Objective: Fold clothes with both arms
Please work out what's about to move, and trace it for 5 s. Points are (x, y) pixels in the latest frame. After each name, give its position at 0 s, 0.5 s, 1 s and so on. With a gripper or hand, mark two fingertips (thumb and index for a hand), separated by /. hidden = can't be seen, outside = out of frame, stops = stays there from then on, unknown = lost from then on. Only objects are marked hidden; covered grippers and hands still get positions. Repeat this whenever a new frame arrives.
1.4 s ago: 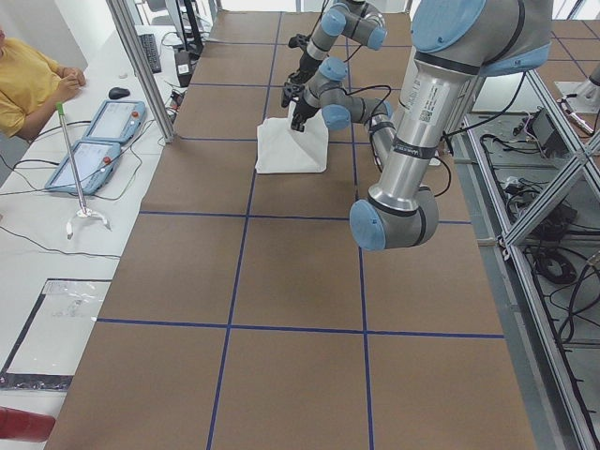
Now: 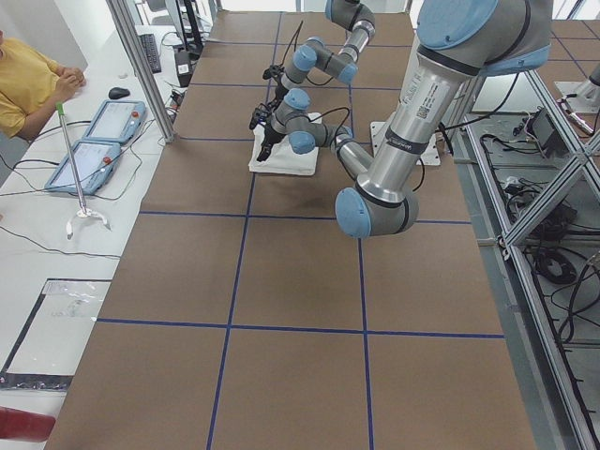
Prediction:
robot's left gripper: (259, 160)/(263, 148) (262, 165)/(269, 149) (262, 168)/(271, 152) (263, 170)/(273, 154) (263, 171)/(273, 155) (263, 171)/(273, 155) (263, 172)/(273, 156) (264, 174)/(274, 158) (264, 173)/(274, 157) (259, 169)/(268, 153) (254, 168)/(261, 153)
robot's right gripper: (269, 117)/(272, 115) (266, 117)/(276, 109) (258, 122)/(269, 112) (255, 128)/(265, 118) (257, 128)/(264, 121) (258, 127)/(263, 122) (259, 125)/(259, 125) (255, 116)/(255, 116) (254, 115)/(255, 114) (247, 112)/(254, 101) (251, 102)/(257, 90)

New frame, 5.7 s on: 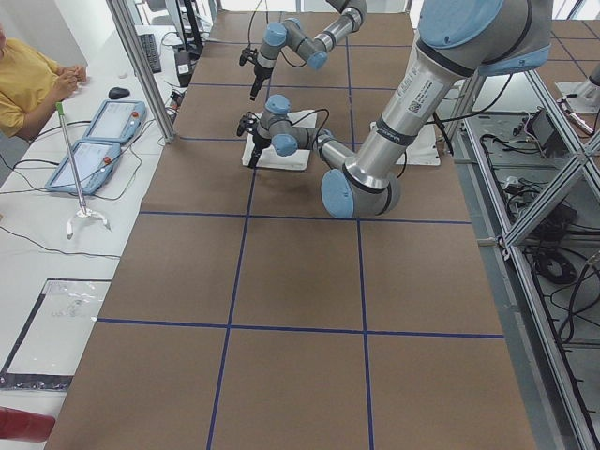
hand on the left: (70, 74)/(78, 79) (71, 75)/(79, 79) (60, 68)/(67, 69) (25, 42)/(26, 36) (3, 26)/(1, 15) (25, 42)/(26, 36) (52, 62)/(57, 62) (71, 76)/(79, 80) stops
robot's left gripper: (251, 167)/(256, 151) (236, 168)/(241, 153) (232, 163)/(237, 148) (255, 148)/(264, 132) (253, 170)/(269, 154) (259, 231)/(271, 207) (281, 272)/(290, 244) (296, 298)/(305, 267) (297, 315)/(306, 283) (299, 328)/(306, 293) (299, 330)/(306, 295)
robot's right gripper: (253, 100)/(259, 88) (253, 100)/(259, 88) (255, 98)/(261, 86) (265, 76)/(268, 65) (276, 32)/(275, 22) (300, 11)/(297, 2) (312, 10)/(311, 2) stops

